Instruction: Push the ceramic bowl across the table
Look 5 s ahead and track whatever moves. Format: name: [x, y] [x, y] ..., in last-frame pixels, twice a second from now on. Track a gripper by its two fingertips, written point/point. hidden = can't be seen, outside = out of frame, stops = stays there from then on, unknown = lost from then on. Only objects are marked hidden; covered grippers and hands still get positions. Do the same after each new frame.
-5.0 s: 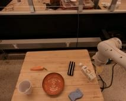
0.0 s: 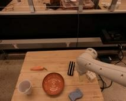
robot's right gripper: [80, 80]/[75, 65] [80, 80]/[75, 66] [79, 81]/[74, 66] [79, 82]/[74, 67] [78, 83]/[73, 68] [78, 83]/[72, 69] [78, 84]/[72, 70] [76, 82]/[73, 74] [75, 81]/[73, 78] [74, 81]/[73, 79] [74, 81]/[73, 80]

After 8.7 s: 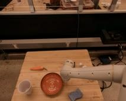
red-brown ceramic bowl: [52, 84] [51, 84] [51, 85] [51, 85] [51, 85] [50, 86] [48, 89] [45, 90] [42, 93] [40, 95] [39, 96]
translucent plastic cup: [25, 87] [25, 87] [25, 87] [25, 87] [25, 87] [25, 87] [25, 87] [25, 87] [23, 87] [23, 87] [22, 87]
robot's right gripper: [65, 82]/[61, 77] [63, 81]/[60, 76] [63, 80]/[59, 75] [64, 81]/[58, 72] [63, 79]/[60, 75] [61, 78]/[60, 77] [60, 83]/[59, 82] [56, 83]/[56, 82] [51, 84]/[51, 84] [51, 87]/[51, 86] [51, 88]/[51, 88]

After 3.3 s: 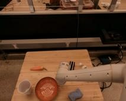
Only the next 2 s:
red-brown ceramic bowl: [47, 89] [43, 92] [40, 95] [39, 96] [38, 97]
translucent plastic cup: [25, 87] [24, 87] [23, 87] stops
robot's right gripper: [58, 83]/[58, 82] [53, 84]/[53, 83] [51, 86]/[51, 85] [52, 88]/[51, 87] [50, 89]/[49, 88]

